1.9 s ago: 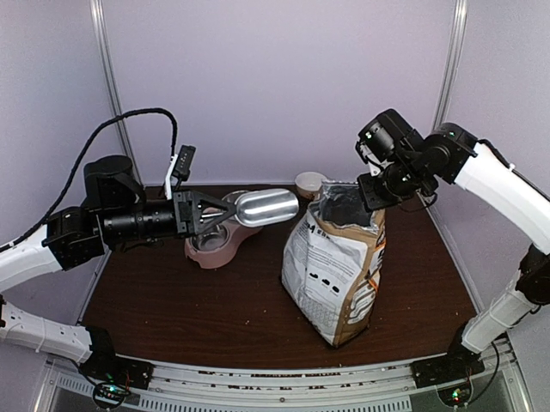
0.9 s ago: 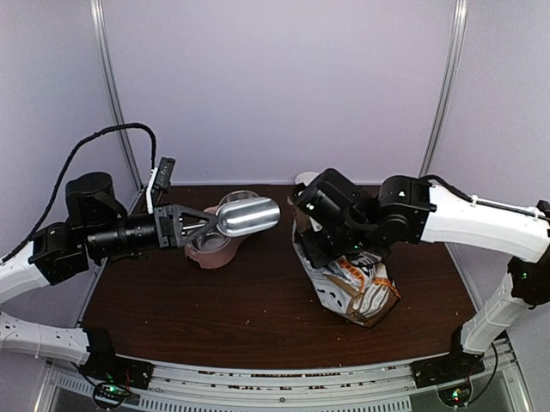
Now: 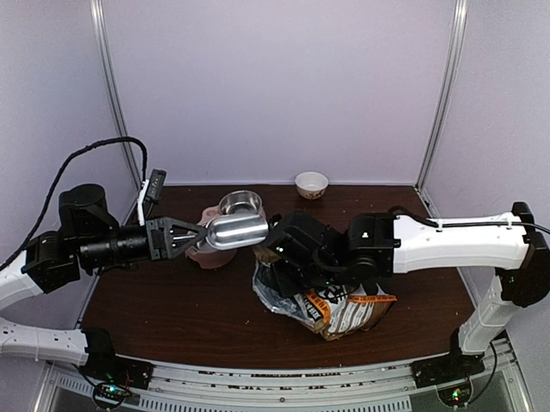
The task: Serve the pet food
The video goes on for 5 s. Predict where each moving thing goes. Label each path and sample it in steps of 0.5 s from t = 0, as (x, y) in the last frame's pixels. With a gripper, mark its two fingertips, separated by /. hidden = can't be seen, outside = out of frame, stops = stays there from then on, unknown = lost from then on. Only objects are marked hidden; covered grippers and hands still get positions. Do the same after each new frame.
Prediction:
metal scoop: (232, 232) (245, 242) (259, 250) hidden hidden hidden hidden hidden (333, 270) (321, 263) (310, 254)
brown and white pet food bag: (321, 291) (331, 281) (336, 275) (336, 276) (332, 282) (331, 286) (340, 283) (349, 280) (353, 277) stops
robot's left gripper: (203, 231)/(205, 230) (217, 238)/(219, 238) (234, 244)/(236, 245) (249, 244)/(252, 245) (263, 258)/(266, 259) (297, 268)/(300, 269) (321, 264)/(324, 265) (335, 264)/(337, 264) (315, 264)/(317, 264) (296, 259)/(298, 259) (285, 249)/(287, 248)
robot's right gripper: (280, 275)/(281, 275) (306, 249)/(306, 249) (310, 244)/(311, 244) (311, 243)/(312, 243) (296, 254)/(296, 254) (299, 254)/(299, 254) (314, 251)/(315, 251) (329, 249)/(330, 249) (340, 239)/(340, 239) (347, 233)/(347, 233) (349, 232)/(349, 232)

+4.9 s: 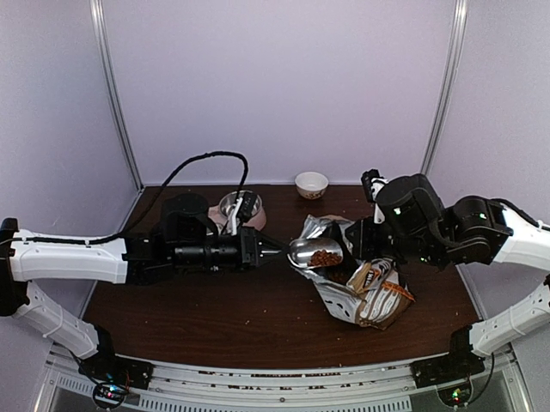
metal scoop: (310, 253) (309, 256) (326, 267) hidden hidden (353, 267) (345, 262) (329, 256) (311, 253) (310, 239) (281, 228)
brown and white pet food bag: (352, 274) (352, 275) (351, 278) (363, 277) (370, 277) (368, 277) stops
robot's left gripper: (285, 250)/(287, 249) (284, 252)/(286, 250) (306, 263)/(309, 262) (341, 261)/(344, 260) (347, 264)/(350, 264) (339, 266)/(340, 265) (322, 254)/(324, 253) (305, 251)/(306, 250) (283, 251)/(284, 249) (280, 239)/(281, 237) (255, 228)/(255, 226)
robot's right gripper: (348, 232)/(349, 232) (349, 232)/(350, 232) (334, 239)/(334, 239) (340, 237)/(340, 237) (346, 239)/(346, 239) (353, 239)/(353, 239) (355, 238)/(355, 238) stops

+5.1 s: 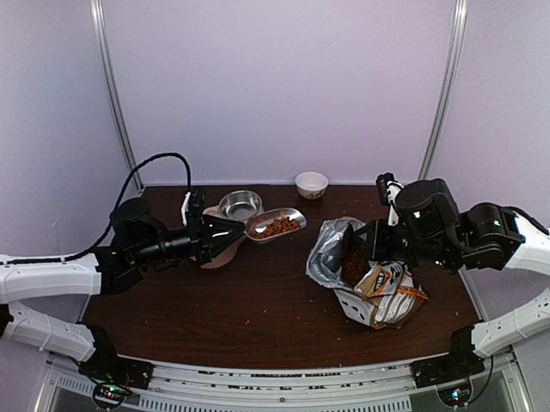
metal scoop: (271, 226) (220, 227) (198, 239) (191, 244) (191, 242) (193, 238) (196, 237) (191, 235) (185, 233) (192, 234) (202, 236)
robot's left gripper: (243, 228)/(243, 226) (197, 232)/(198, 230) (175, 240)/(175, 238) (175, 247)/(176, 245) (174, 242)/(176, 241) (178, 239)/(179, 237) (179, 237)/(181, 236) (176, 234)/(178, 232) (172, 231)/(174, 230) (173, 230)/(175, 229) (167, 219)/(169, 218)

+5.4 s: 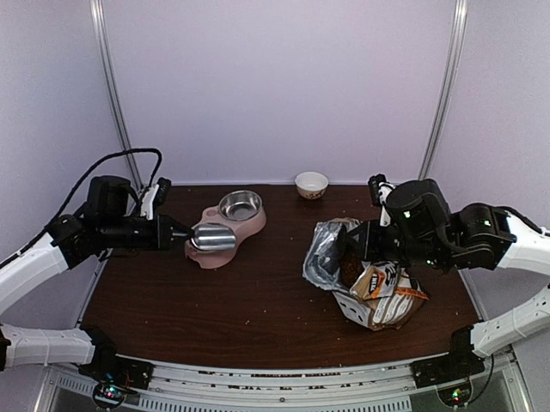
metal scoop: (209, 237) (256, 254) (294, 260) (330, 277) hidden hidden hidden hidden hidden hidden (343, 277)
brown and white pet food bag: (363, 276) (362, 277) (363, 277) (361, 282) (369, 280) (368, 281) (372, 280) (377, 283) (379, 285) (377, 285) (372, 284)
robot's left gripper: (191, 234)/(192, 234) (232, 252)/(234, 252) (270, 252)/(272, 253) (313, 267)/(316, 267) (343, 268)/(345, 269) (334, 266)/(337, 267) (348, 267)/(351, 269) (357, 275)/(359, 276) (358, 281)/(360, 283) (345, 288)/(347, 289) (327, 274)/(329, 274)
robot's right gripper: (350, 236)/(350, 236) (347, 237)/(347, 237) (344, 239)/(344, 239) (334, 249)/(335, 249) (338, 248)/(339, 248) (336, 250)/(336, 250) (340, 250)/(340, 249) (344, 251)/(344, 251) (348, 252)/(348, 252) stops

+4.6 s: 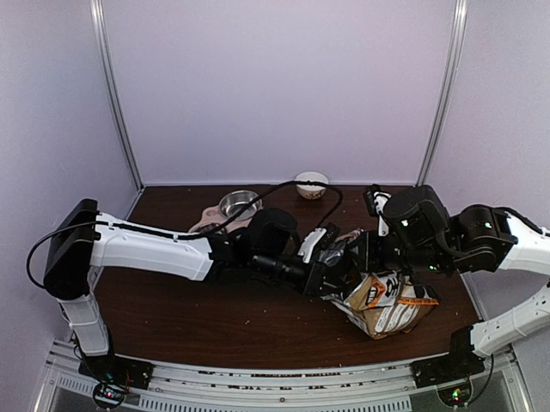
metal scoop: hidden (342, 277) (332, 267) (313, 259) (288, 242) (251, 222) (204, 224) (199, 236) (192, 235) (185, 233) (184, 229)
robot's left gripper: (342, 288)/(344, 289) (325, 273)/(327, 272) (307, 263)/(309, 262) (280, 263)/(281, 262) (267, 246)/(267, 245) (222, 223)/(222, 221) (183, 232)/(183, 230) (182, 239)/(182, 237) (177, 236)/(178, 234) (173, 234)/(174, 232) (171, 229)/(173, 228)

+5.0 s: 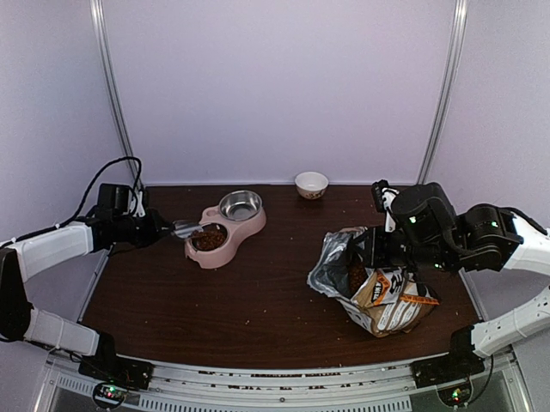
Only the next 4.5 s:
metal scoop: (184, 228) (182, 229) (181, 227) (214, 222) (288, 256) hidden hidden hidden hidden hidden
brown and white pet food bag: (371, 283) (371, 283) (371, 283) (371, 283) (371, 284) (373, 286) (375, 286) (380, 287) (385, 287) (390, 288)
robot's left gripper: (171, 229)/(173, 228) (169, 228)/(171, 227) (167, 226)/(170, 225) (192, 221)/(194, 220) (262, 252)/(263, 252) (324, 262)/(327, 263) (325, 276)/(328, 277) (361, 272)/(363, 273) (358, 278)/(360, 280) (364, 278)/(366, 280)
robot's right gripper: (354, 244)/(354, 244) (353, 244)/(353, 244) (352, 245)/(353, 245) (351, 245)/(351, 245) (347, 247)/(347, 247) (343, 249)/(344, 249) (338, 252)/(339, 252) (349, 249)/(350, 249) (349, 255)/(349, 255) (355, 256)/(355, 256)

